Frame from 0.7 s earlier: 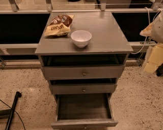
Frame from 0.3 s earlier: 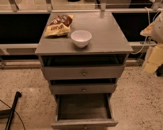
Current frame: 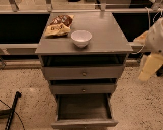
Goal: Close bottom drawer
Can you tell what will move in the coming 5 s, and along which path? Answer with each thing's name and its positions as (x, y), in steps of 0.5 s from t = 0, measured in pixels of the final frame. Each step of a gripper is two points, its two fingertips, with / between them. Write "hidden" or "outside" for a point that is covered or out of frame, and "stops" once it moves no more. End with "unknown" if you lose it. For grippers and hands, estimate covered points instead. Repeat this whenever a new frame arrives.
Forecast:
robot gripper: (134, 42)/(139, 82) (130, 61)/(134, 102) (128, 69)/(130, 108) (124, 76)/(124, 114) (120, 84)/(117, 120) (112, 86)/(110, 119) (103, 88)/(101, 119) (99, 93)/(95, 123) (97, 101)/(93, 129) (97, 103)/(93, 129) (97, 109)/(93, 129)

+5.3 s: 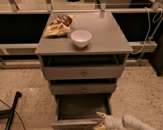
gray wooden drawer: (84, 111) (84, 111) (84, 111) (84, 111) (84, 111) (84, 110) (84, 104) (84, 104) (84, 103) (84, 101) (83, 99)
robot gripper: (97, 113)/(93, 128) (95, 122)/(93, 128) (93, 129)/(93, 129) (95, 129)/(94, 129) (96, 127)/(96, 129) (96, 124)/(96, 125) (97, 117)/(96, 118) (97, 115)/(96, 117) (96, 112)/(95, 113) (94, 109)/(93, 110) (93, 106)/(92, 107)

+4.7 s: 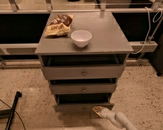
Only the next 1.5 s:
gray wooden drawer: (84, 100) (83, 99) (83, 97) (83, 96)
robot gripper: (93, 107)/(93, 108) (92, 105)/(92, 106) (91, 103)/(91, 104) (90, 101)/(90, 102)

